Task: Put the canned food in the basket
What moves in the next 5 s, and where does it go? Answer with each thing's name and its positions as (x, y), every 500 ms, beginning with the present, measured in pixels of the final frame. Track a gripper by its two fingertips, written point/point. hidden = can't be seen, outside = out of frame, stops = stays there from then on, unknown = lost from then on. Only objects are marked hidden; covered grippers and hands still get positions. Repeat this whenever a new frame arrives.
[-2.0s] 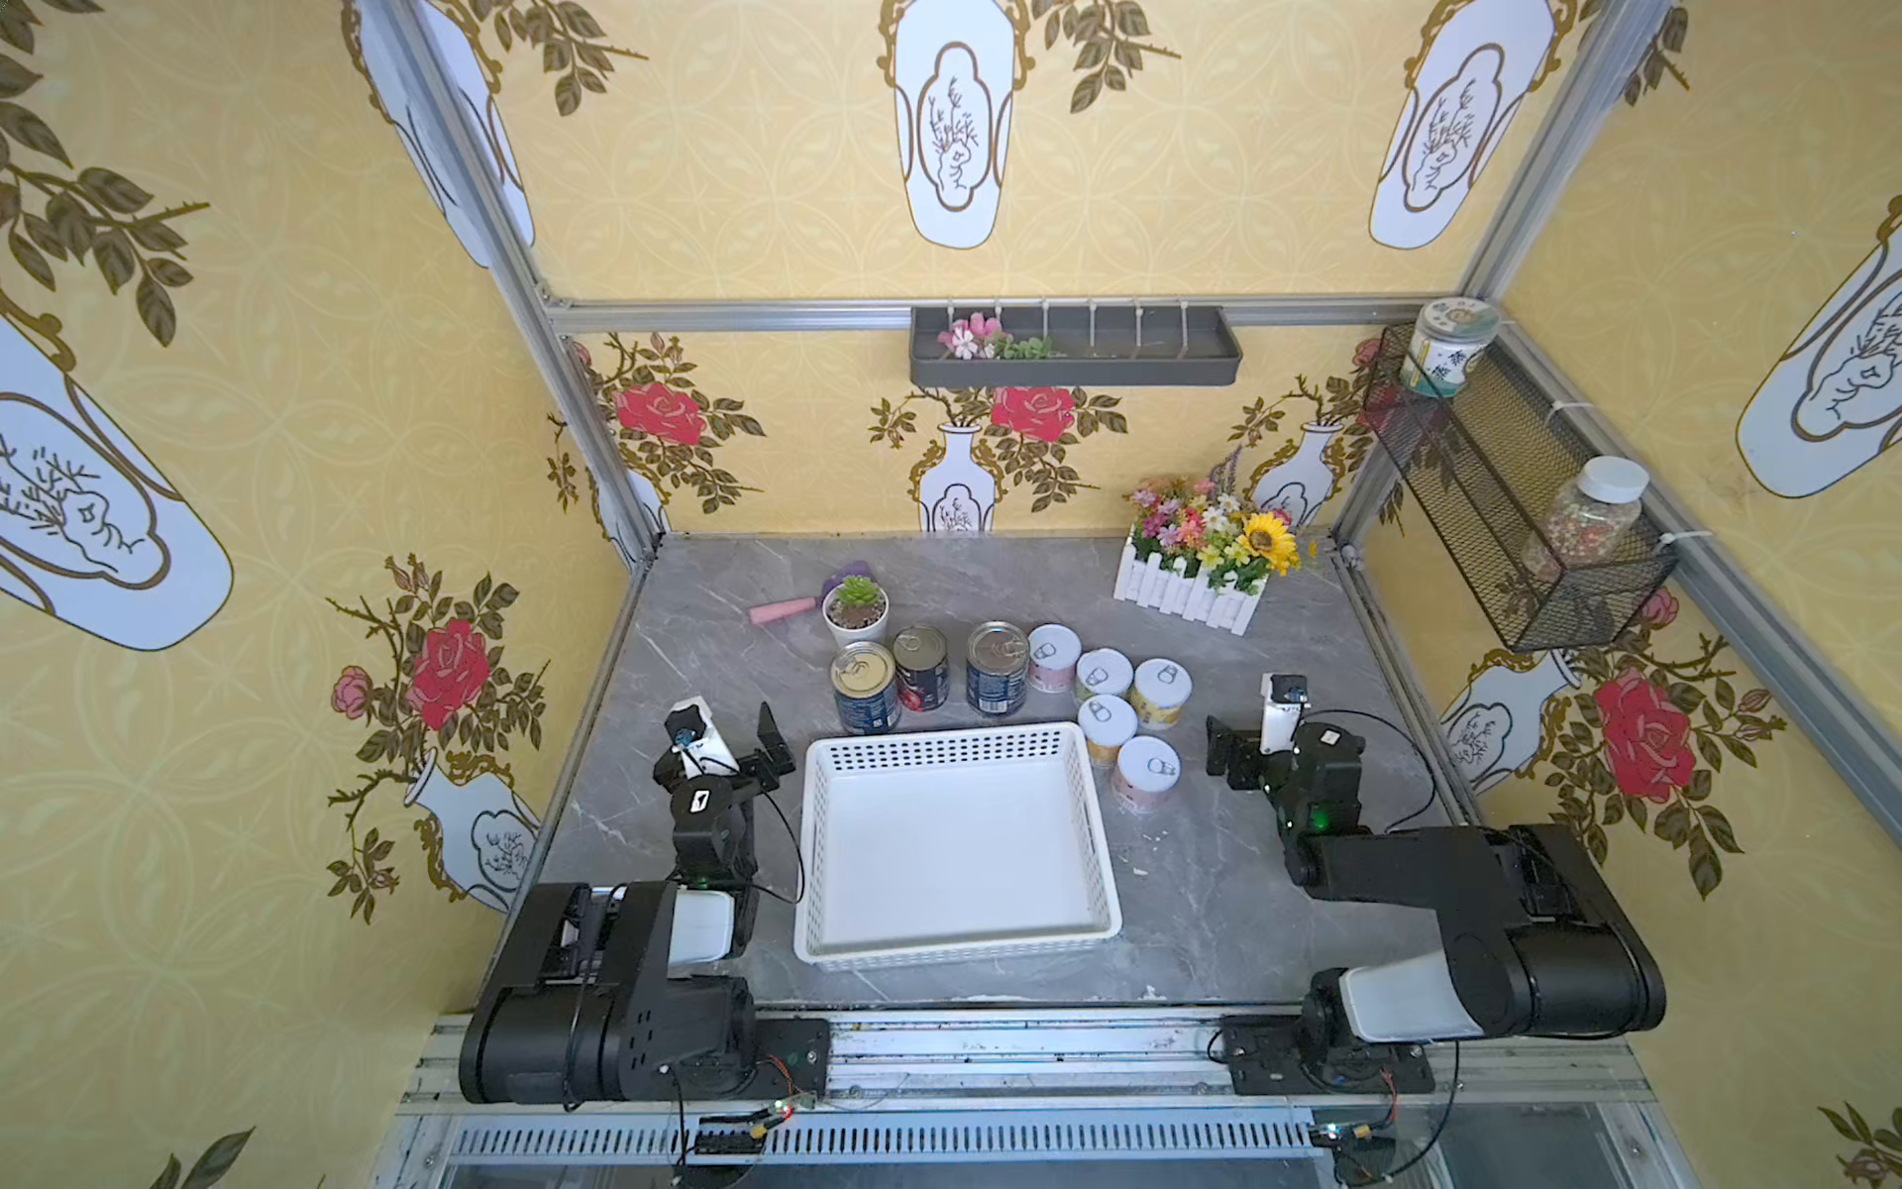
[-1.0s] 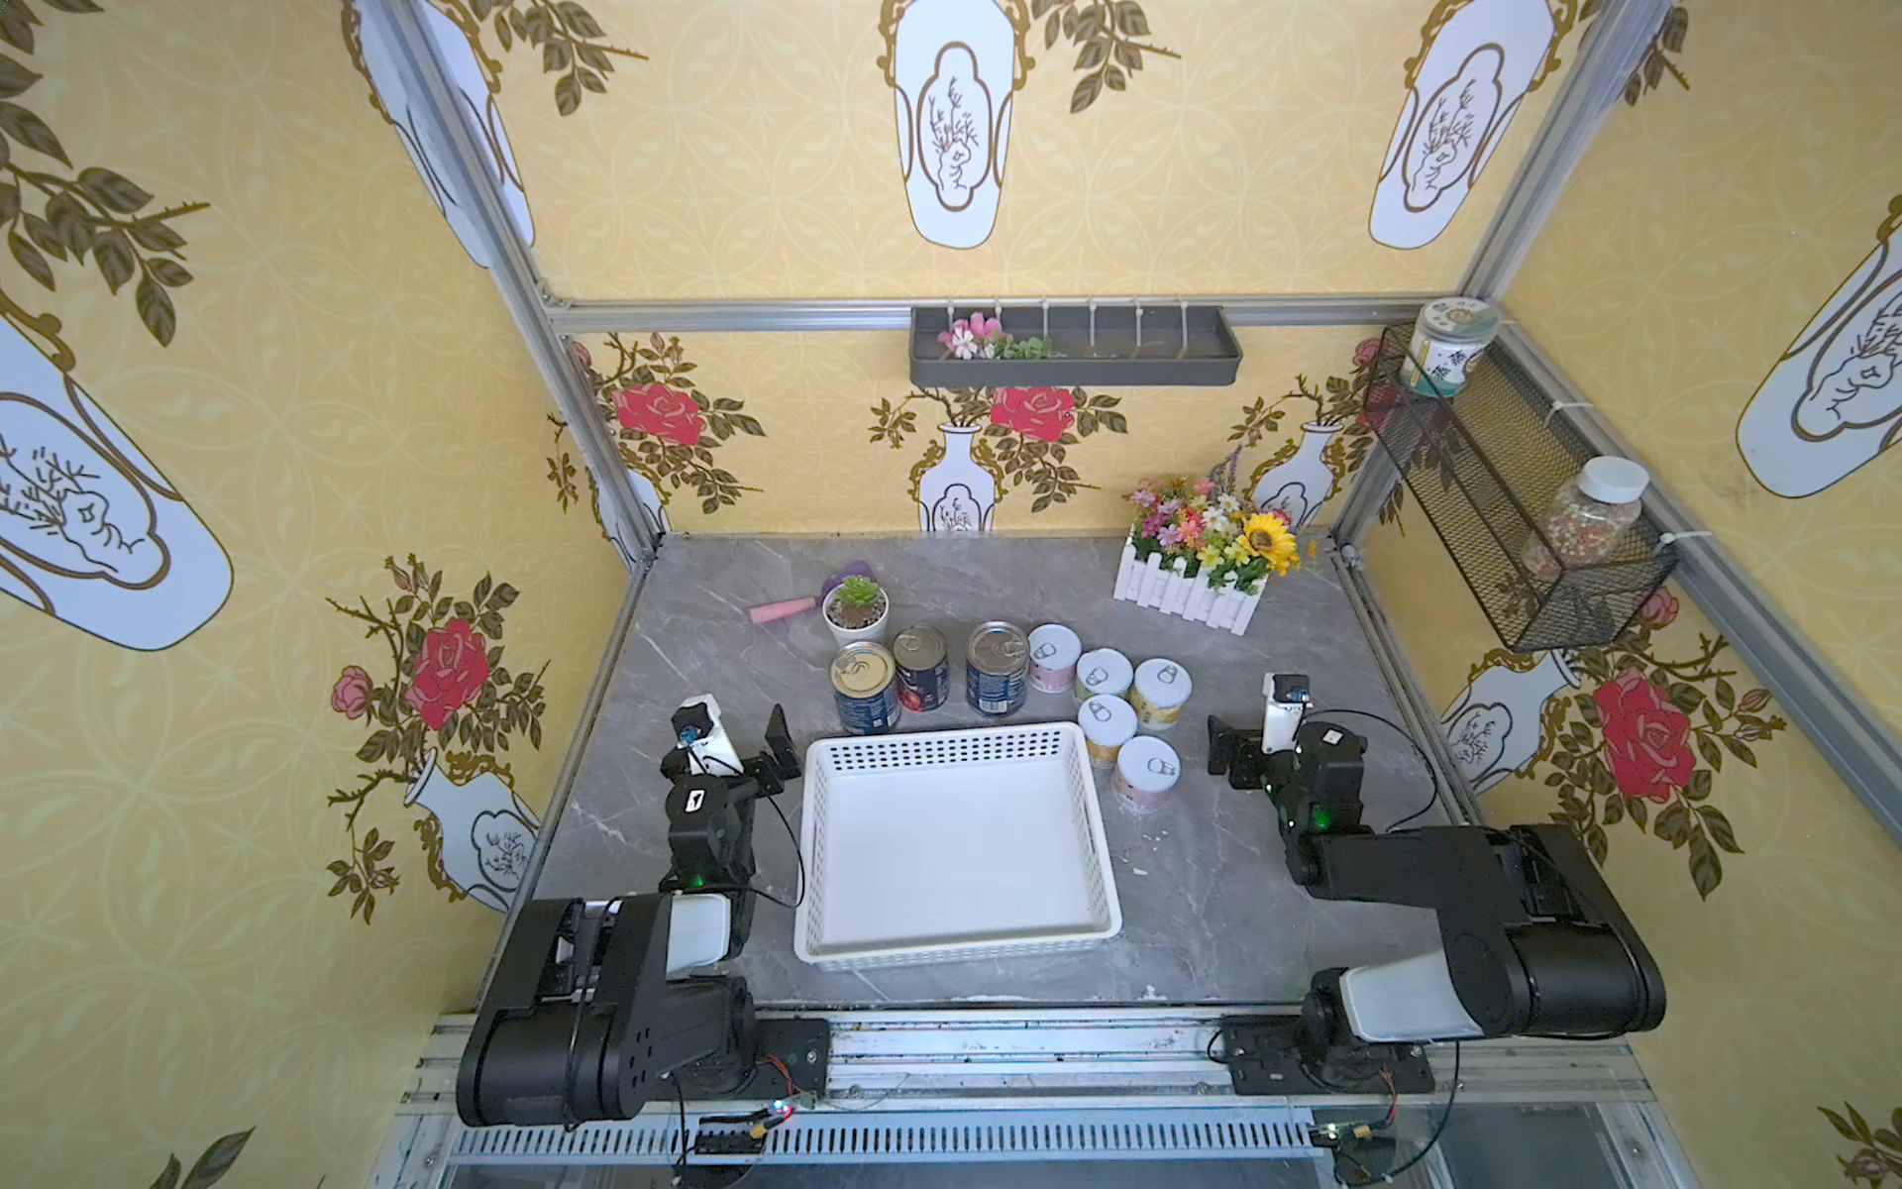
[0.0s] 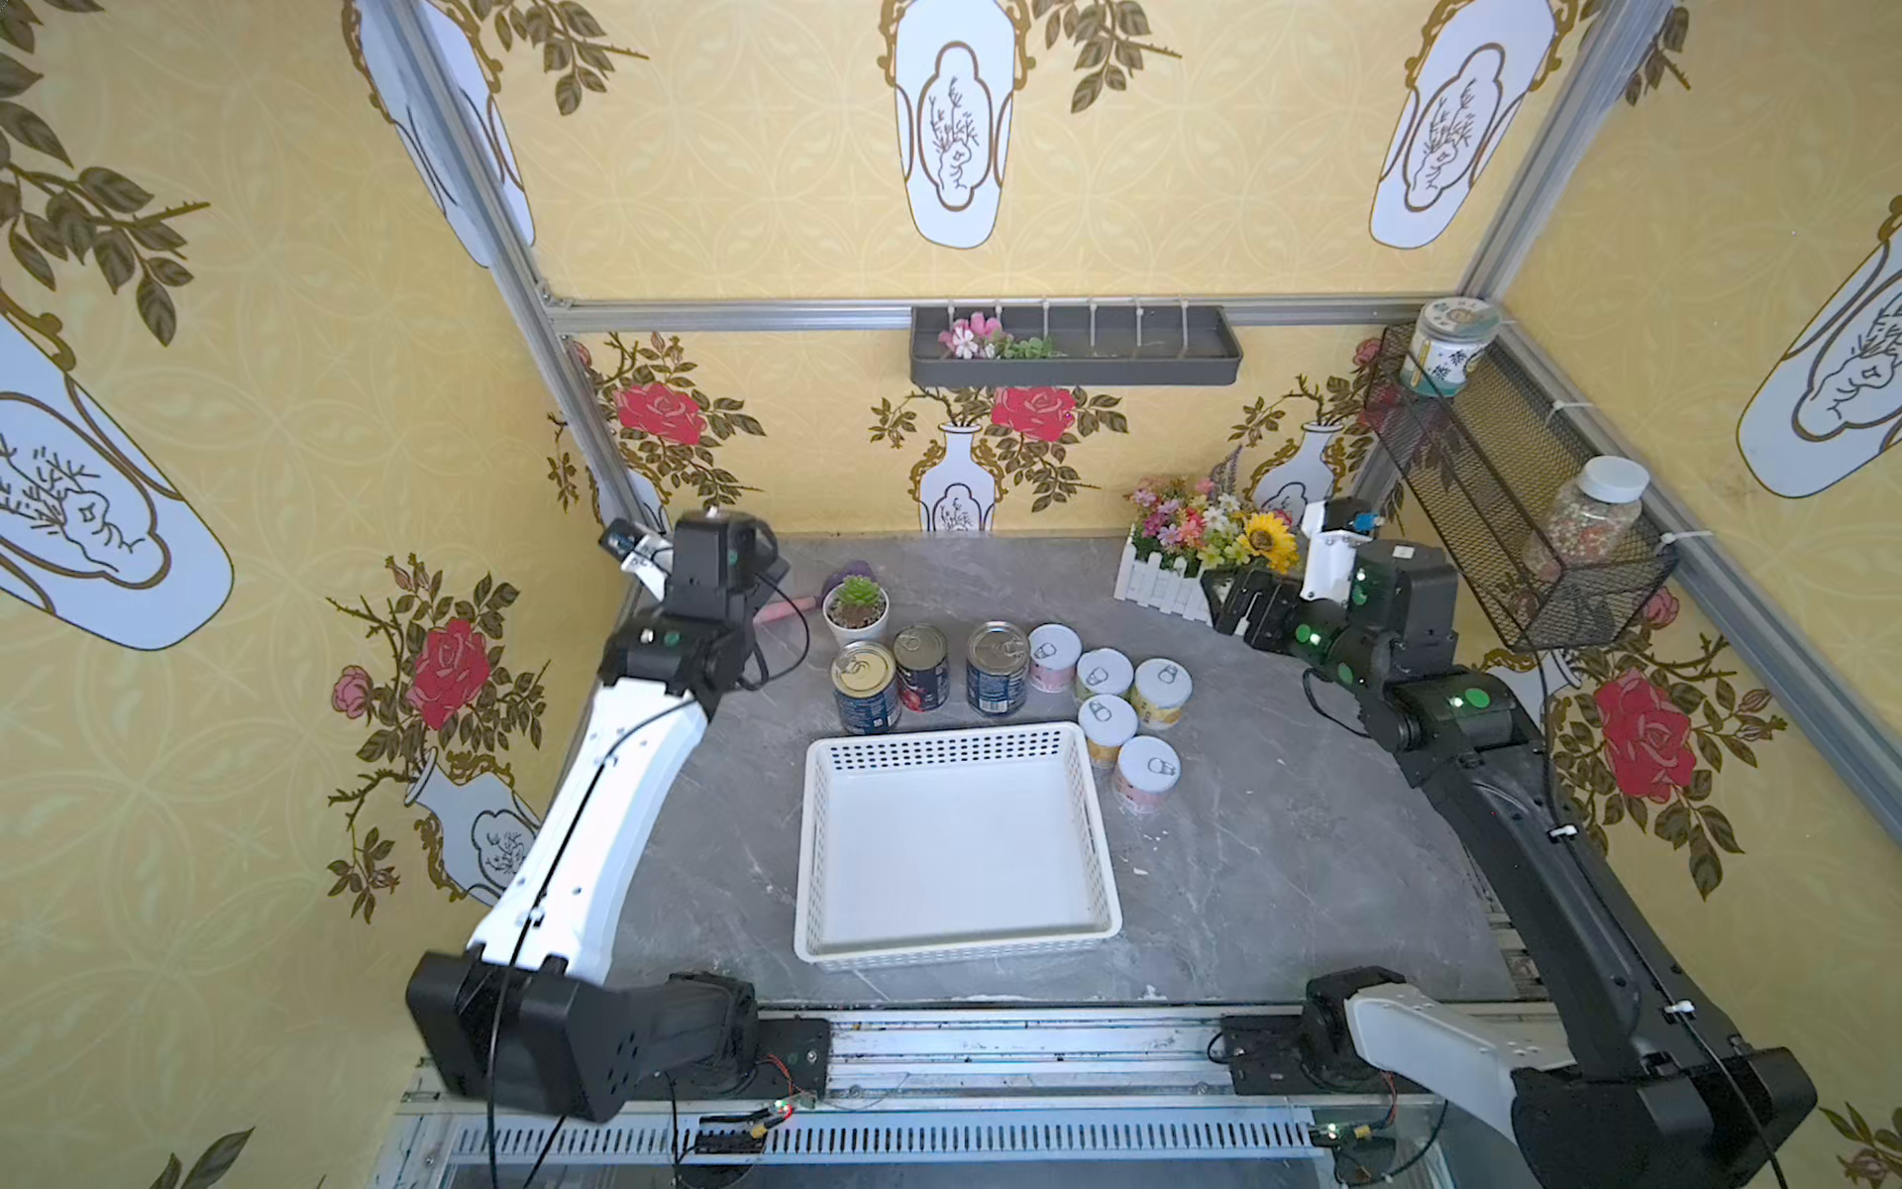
small pink can: (1147, 776) (1147, 776) (1147, 776) (1147, 776) (1147, 776) (1147, 776) (1147, 776) (1145, 763) (1121, 728) (1068, 727) (1043, 746)
robot's left gripper: (686, 618)/(741, 549) (676, 715)/(753, 662) (751, 740)/(827, 706) (744, 736)/(819, 702) (746, 738)/(821, 704) (747, 739)/(821, 704) (747, 739)/(821, 704) (747, 740)/(821, 705) (737, 741)/(809, 702) stops
robot's right gripper: (1206, 577)/(1276, 594) (1160, 686)/(1231, 691) (1127, 720)/(1198, 722) (1119, 746)/(1189, 747) (1108, 757)/(1172, 754) (1110, 764)/(1171, 757) (1116, 767)/(1170, 759) (1116, 751)/(1174, 744) (1114, 707)/(1175, 699) (1037, 727)/(1098, 708) (1008, 741)/(1064, 720)

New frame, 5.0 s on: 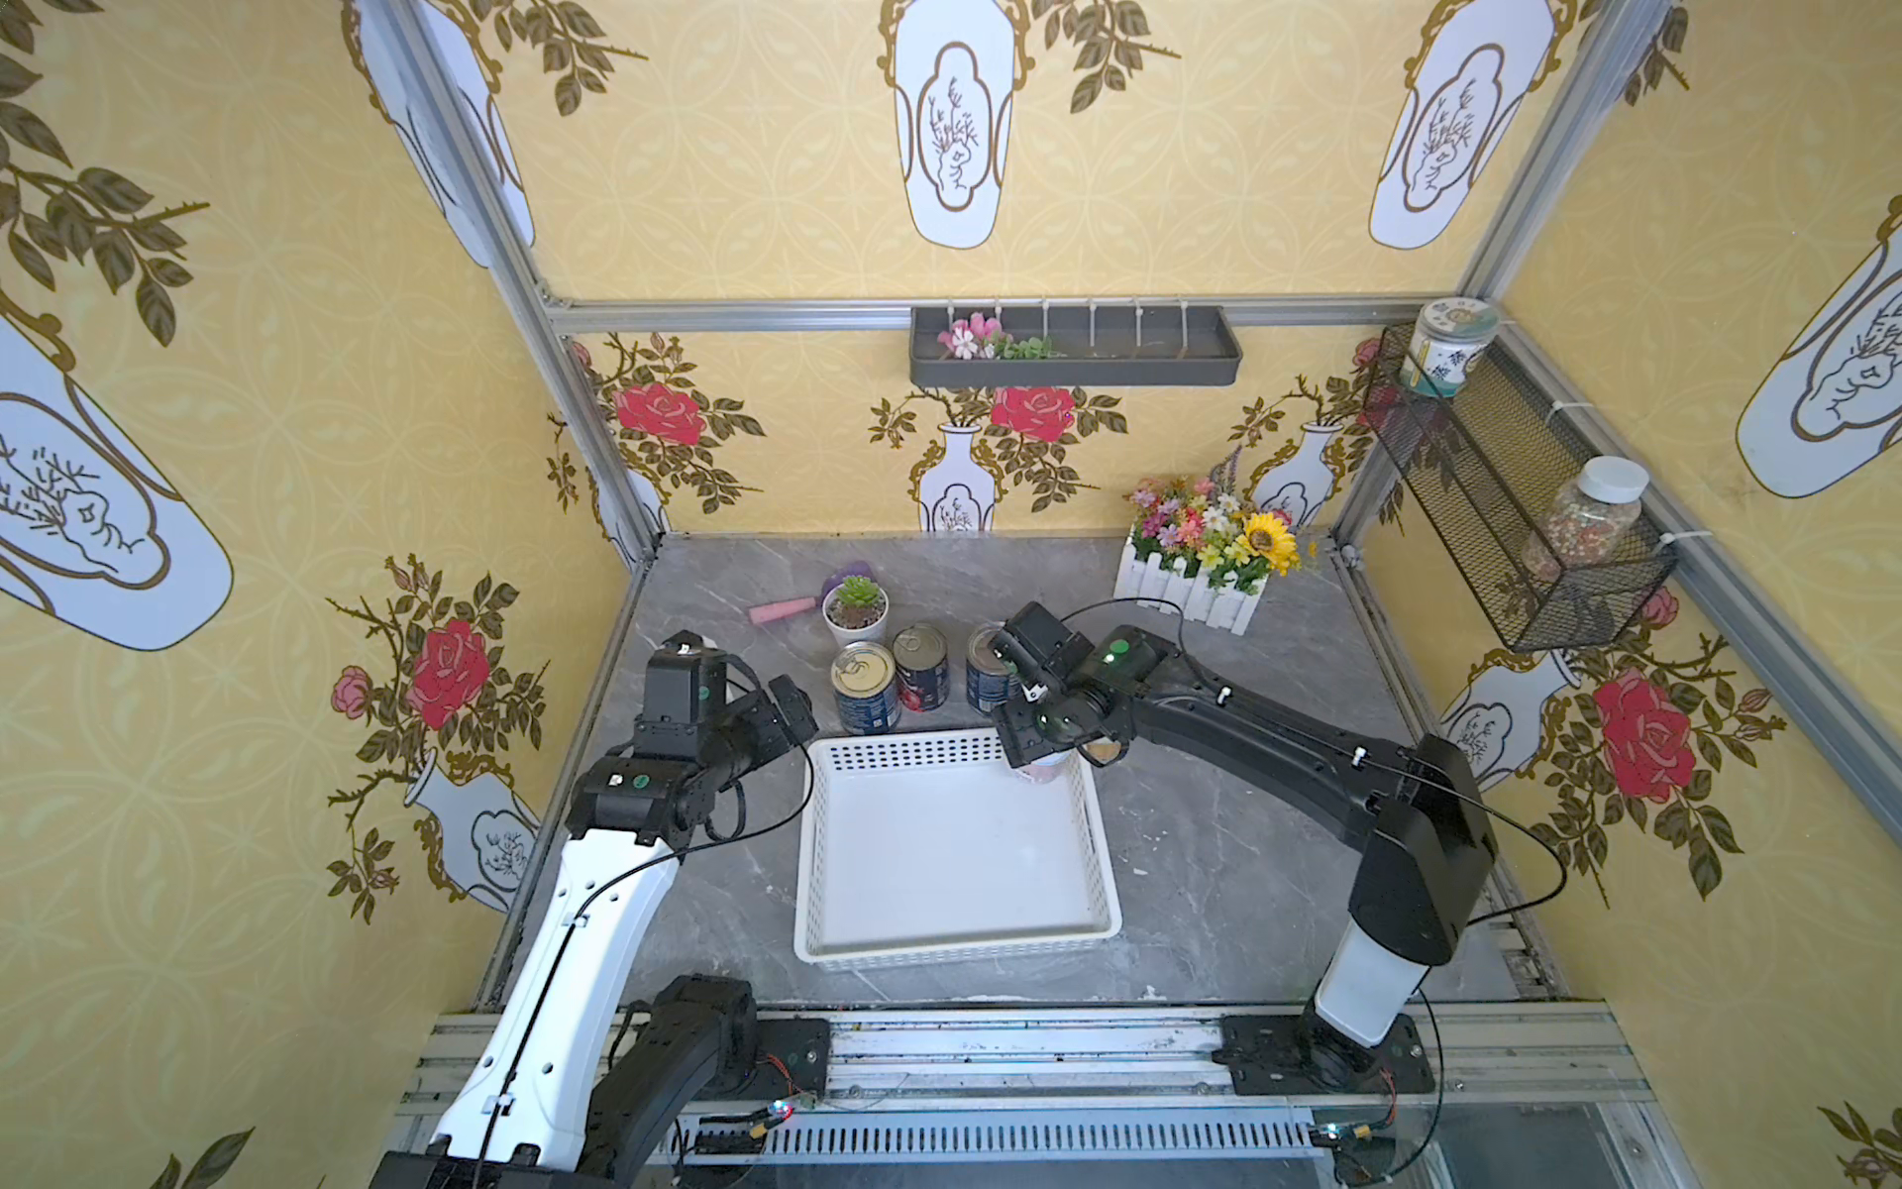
robot's right gripper: (1009, 740)/(1066, 720) (1008, 744)/(1063, 725) (1003, 752)/(1057, 731) (1002, 756)/(1055, 735) (987, 752)/(1055, 724) (982, 687)/(1054, 660) (1138, 636)/(1209, 648) (1170, 636)/(1238, 657) (1145, 650)/(1210, 669) (1129, 670)/(1192, 684) (1136, 681)/(1202, 692)

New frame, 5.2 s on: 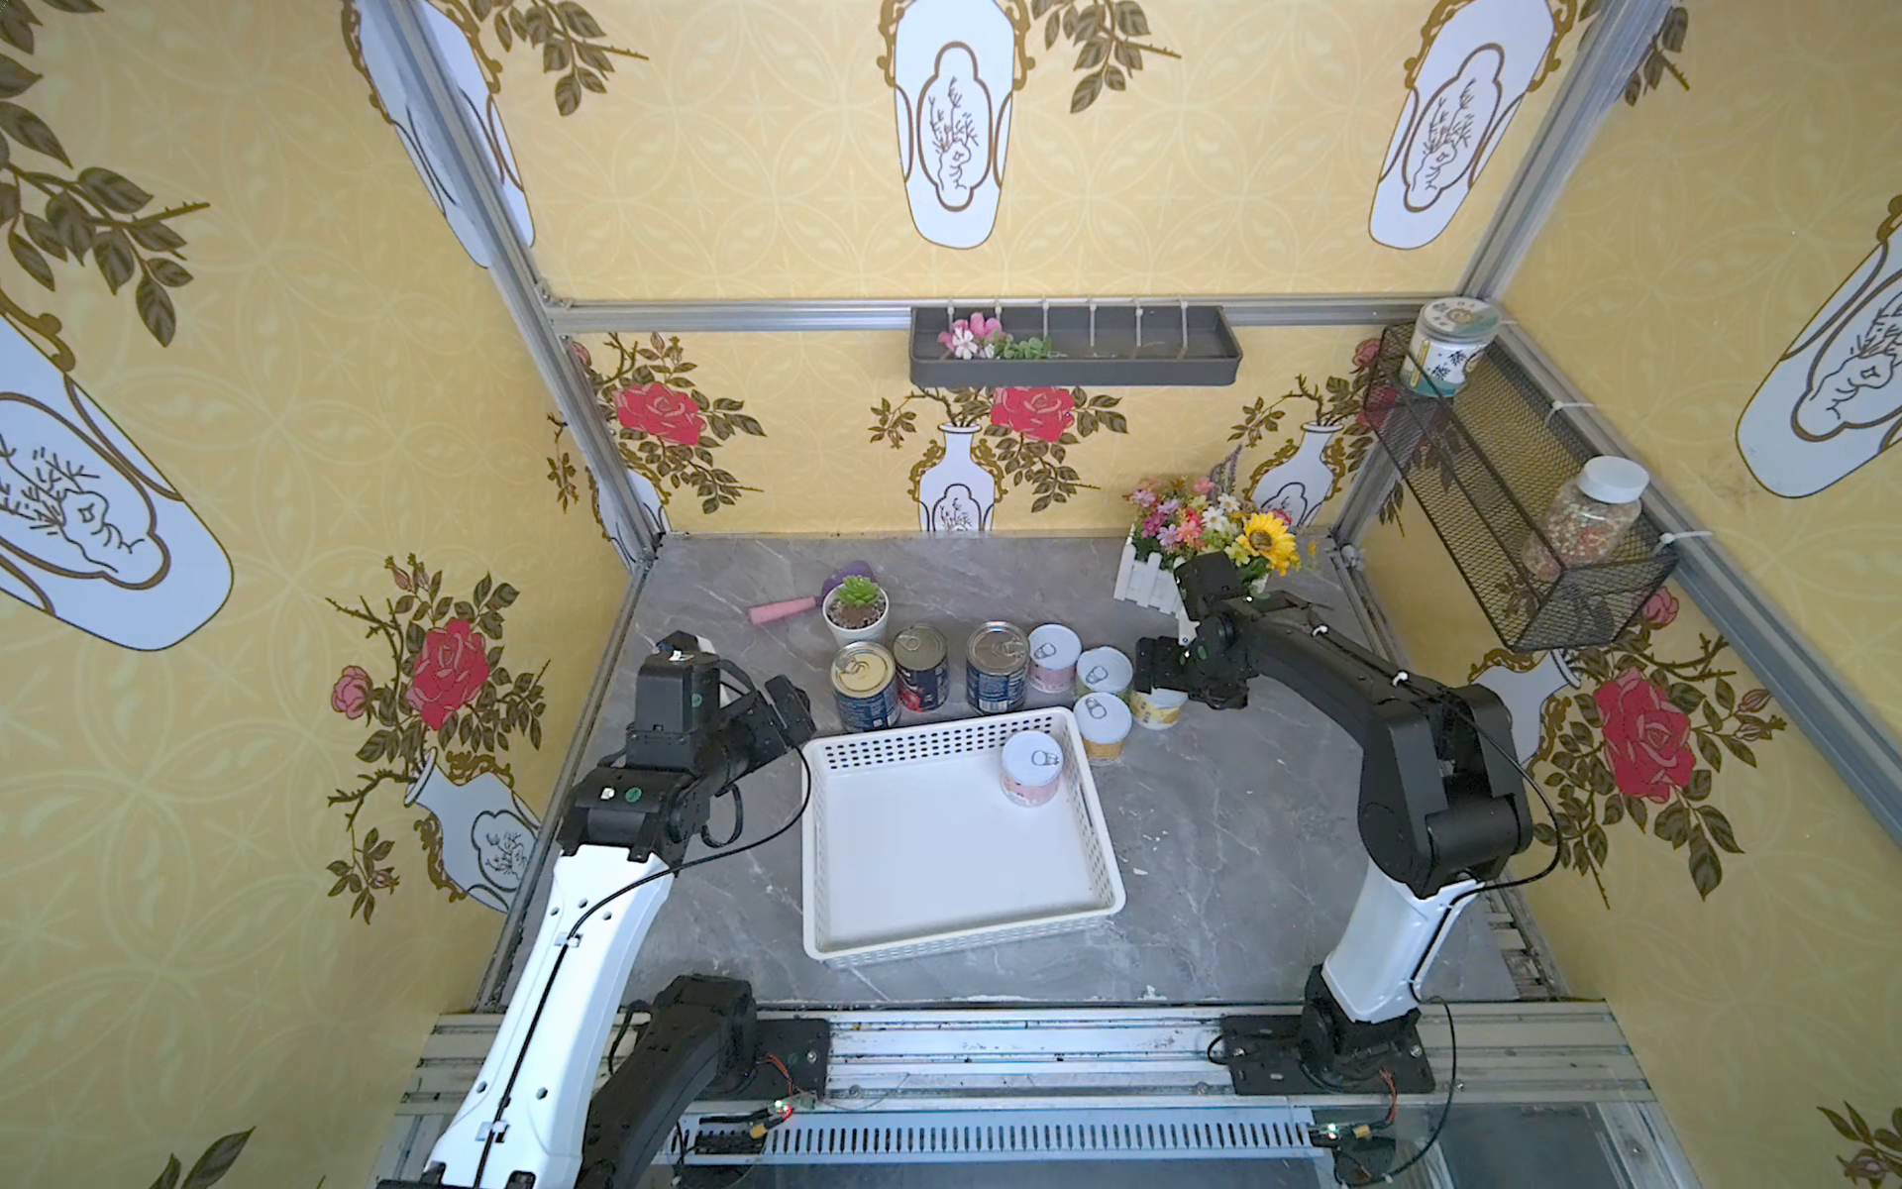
small yellow can: (1159, 696) (1159, 694) (1159, 693) (1152, 687) (1124, 685) (1069, 705) (992, 740) (976, 755) (975, 761) stops
robot's right gripper: (1137, 684)/(1203, 695) (1132, 686)/(1195, 695) (1135, 678)/(1190, 684) (1140, 669)/(1196, 673) (1110, 671)/(1169, 667) (1042, 703)/(1100, 688) (953, 740)/(1007, 713) (936, 760)/(988, 731) (943, 763)/(995, 737) (938, 763)/(998, 732) (970, 726)/(1040, 693)

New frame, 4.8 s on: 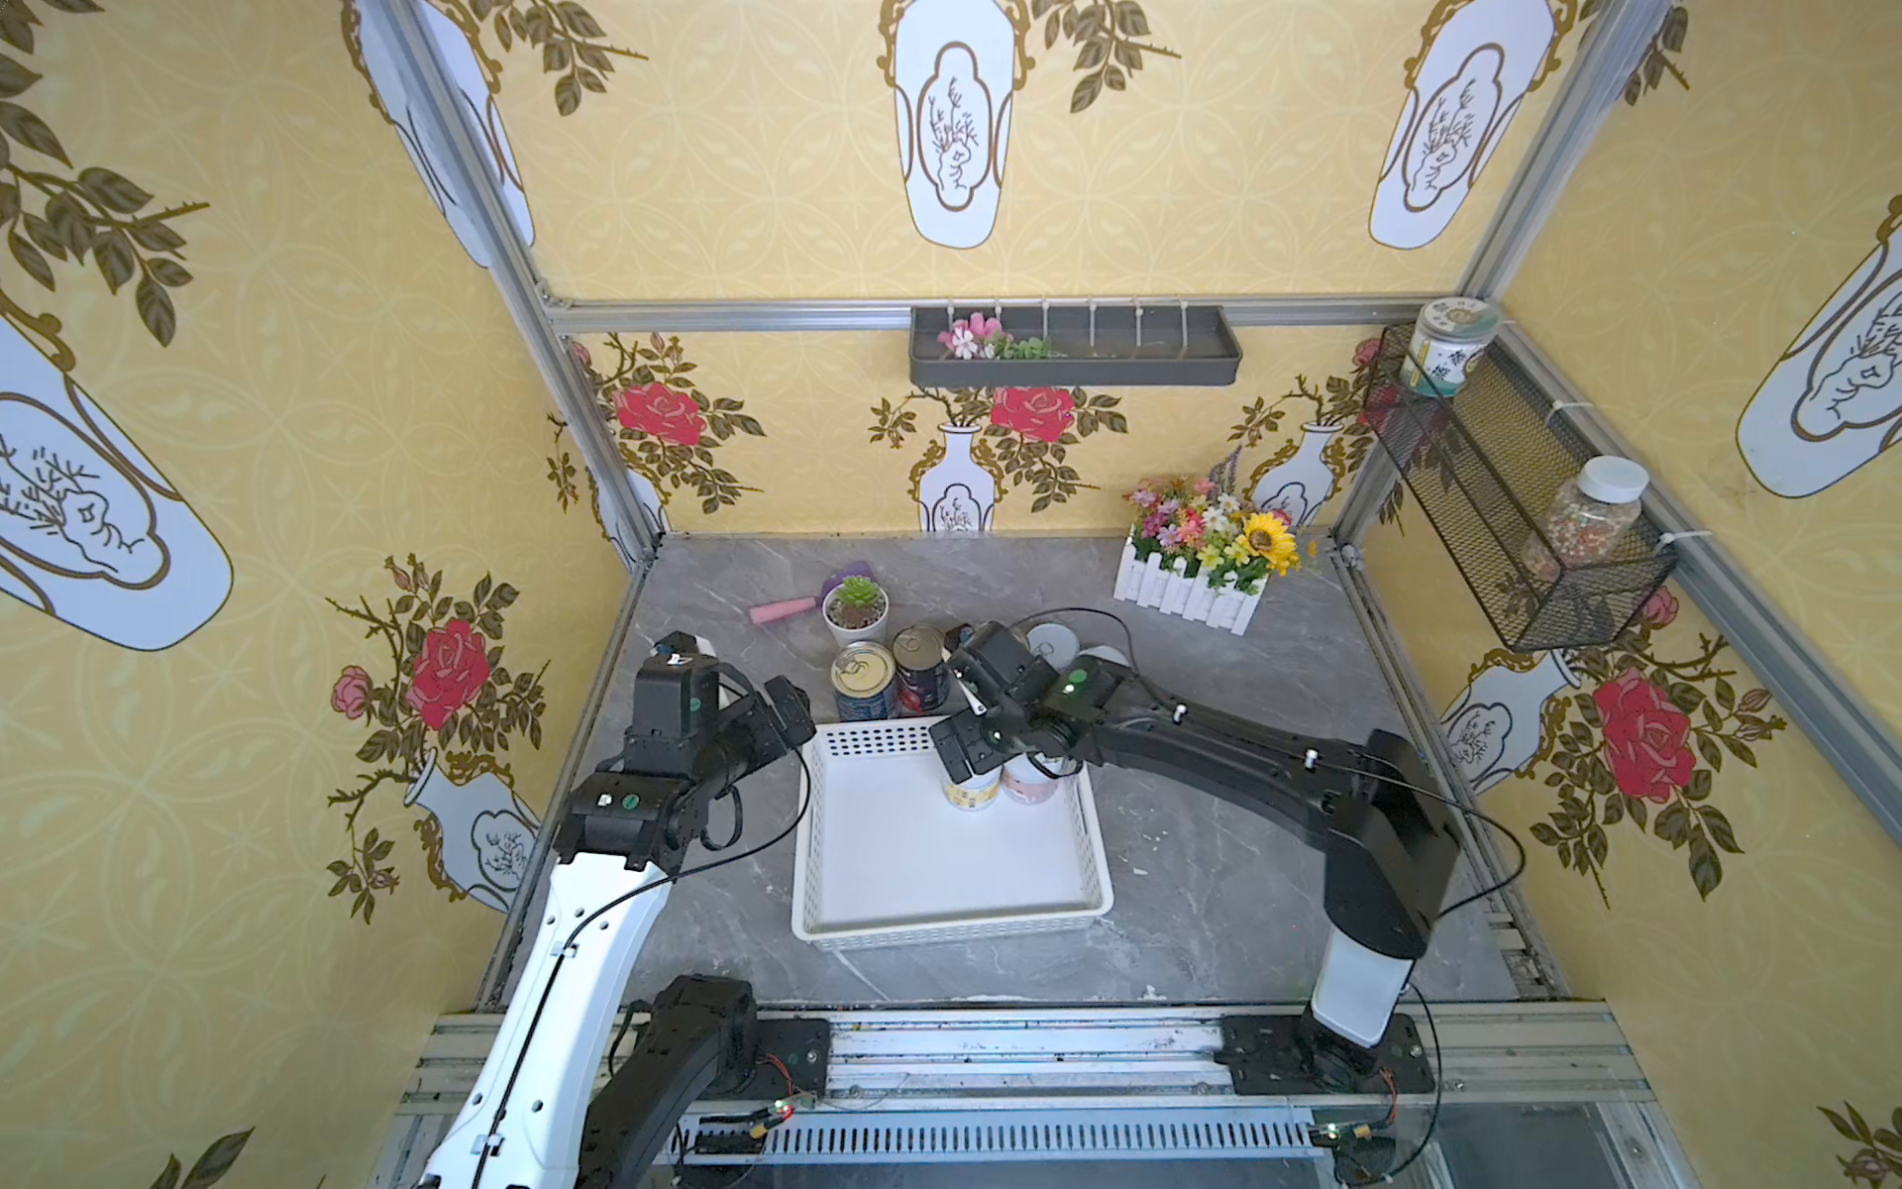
blue can with gold lid: (865, 690) (865, 690) (865, 690) (865, 690) (865, 690) (865, 690) (862, 687) (856, 684) (869, 677) (892, 702) (901, 742)
robot's left gripper: (733, 737)/(805, 697) (733, 737)/(805, 697) (771, 723)/(839, 683) (835, 692)/(900, 656) (831, 694)/(900, 666) (827, 689)/(895, 664) (829, 680)/(887, 658) (820, 682)/(881, 658) (830, 667)/(897, 641) (848, 696)/(923, 674) (850, 735)/(924, 717)
robot's right gripper: (942, 750)/(1008, 715) (1046, 682)/(1118, 665) (1128, 638)/(1208, 640) (1164, 634)/(1241, 646) (1160, 635)/(1236, 647) stops

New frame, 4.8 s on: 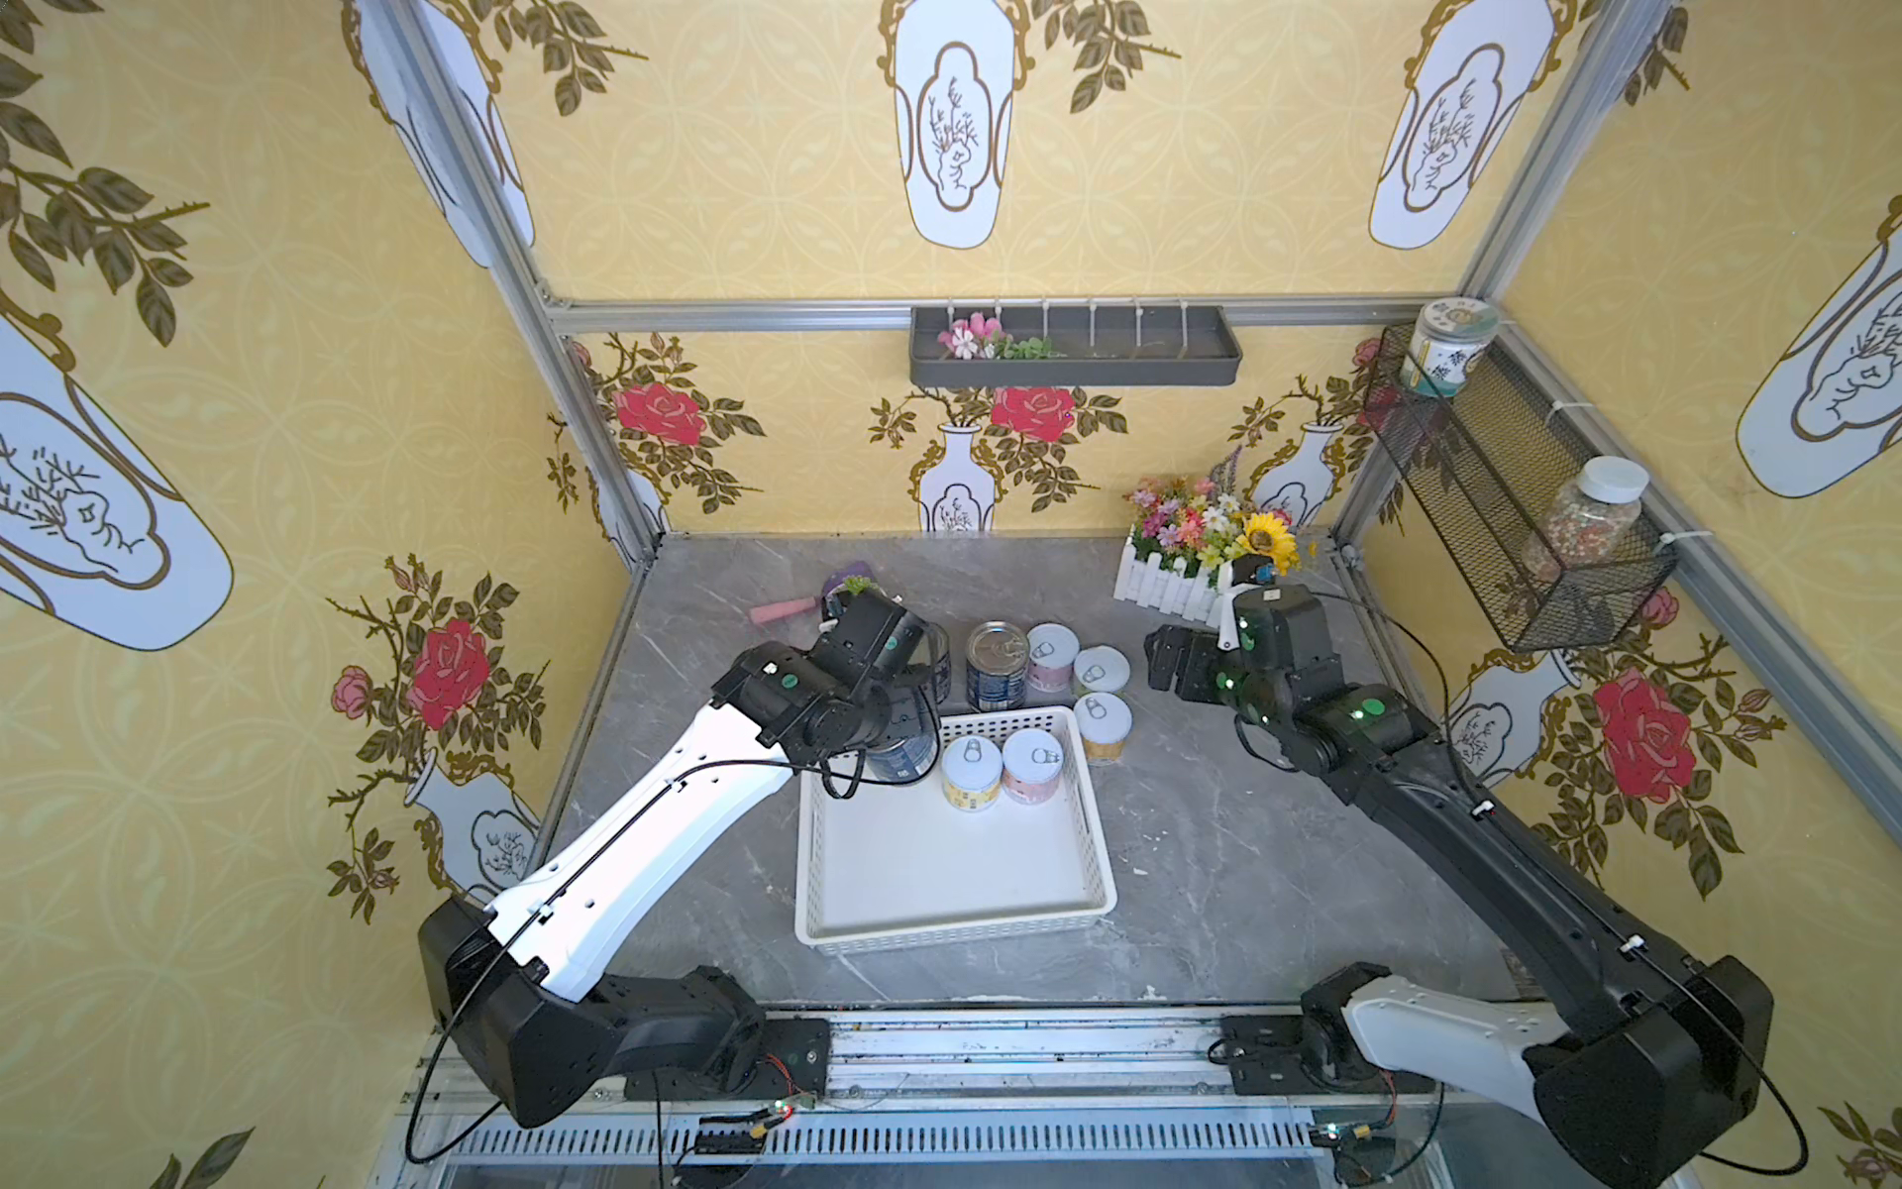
robot's left gripper: (848, 722)/(923, 703) (856, 740)/(929, 723) (853, 745)/(924, 729) (863, 746)/(932, 732) (868, 750)/(936, 738) (864, 741)/(940, 728) (803, 722)/(883, 694) (727, 733)/(800, 690) stops
robot's right gripper: (1148, 641)/(1223, 652) (1147, 642)/(1222, 653) (1146, 643)/(1221, 654) (1144, 645)/(1218, 655) (1141, 647)/(1215, 657) (1138, 649)/(1212, 659) (1114, 652)/(1183, 657) (1030, 625)/(1103, 617) (1000, 631)/(1070, 618) (975, 637)/(1041, 621) (962, 655)/(1026, 637)

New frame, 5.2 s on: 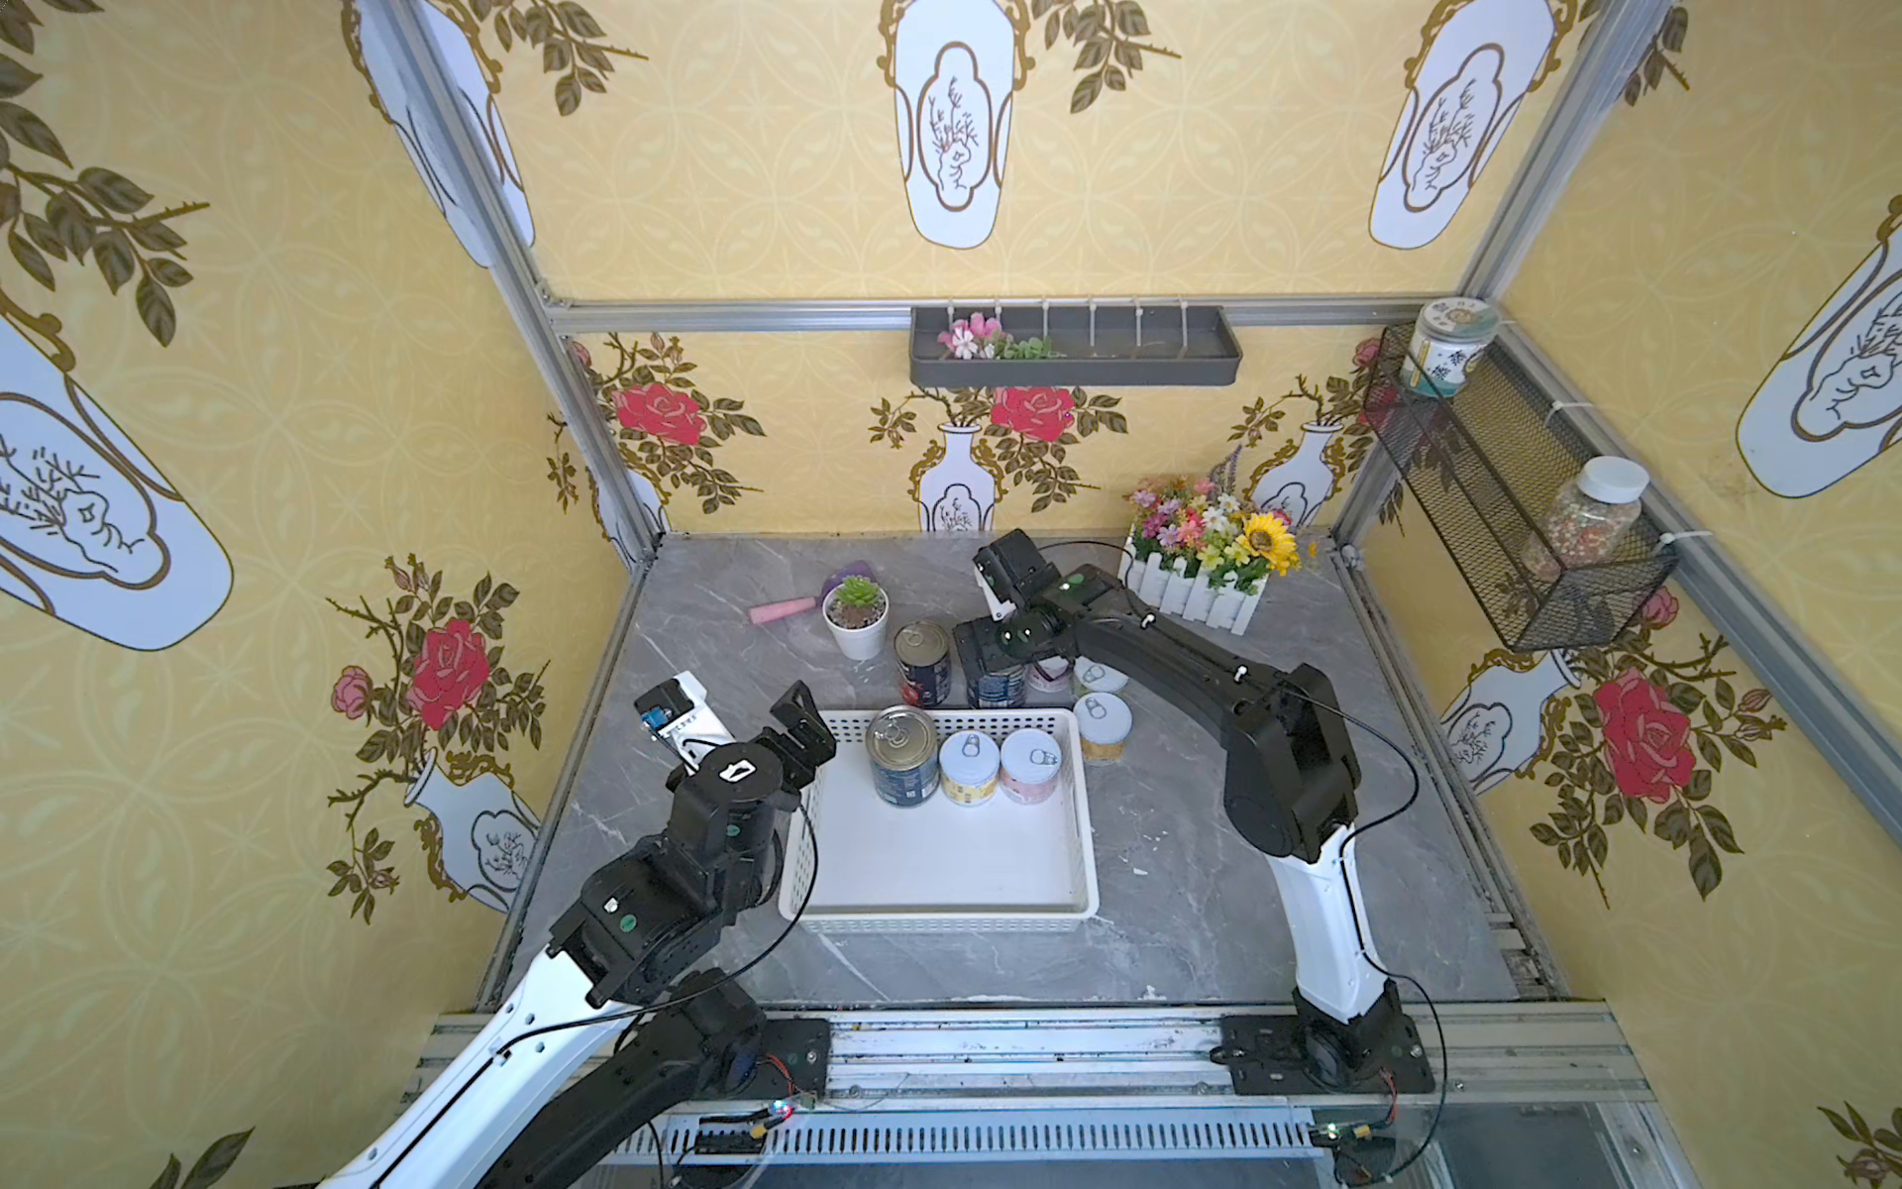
blue can with silver lid: (996, 669) (996, 669) (1000, 669) (1006, 659) (992, 662) (955, 698) (901, 759) (857, 809) (829, 838) (840, 808) (842, 806)
robot's left gripper: (732, 732)/(805, 687) (730, 732)/(804, 687) (730, 732)/(804, 687) (731, 732)/(805, 687) (736, 731)/(810, 686) (736, 731)/(809, 686) (730, 737)/(799, 686) (718, 750)/(780, 692) (657, 798)/(717, 728) (669, 782)/(719, 712) (670, 783)/(719, 713)
robot's right gripper: (963, 658)/(1026, 640) (964, 660)/(1024, 643) (965, 658)/(1022, 642) (978, 646)/(1037, 629) (979, 633)/(1042, 612) (927, 681)/(990, 644) (867, 768)/(928, 712) (833, 827)/(888, 765) (783, 851)/(831, 785) (827, 829)/(881, 772) (811, 807)/(866, 754)

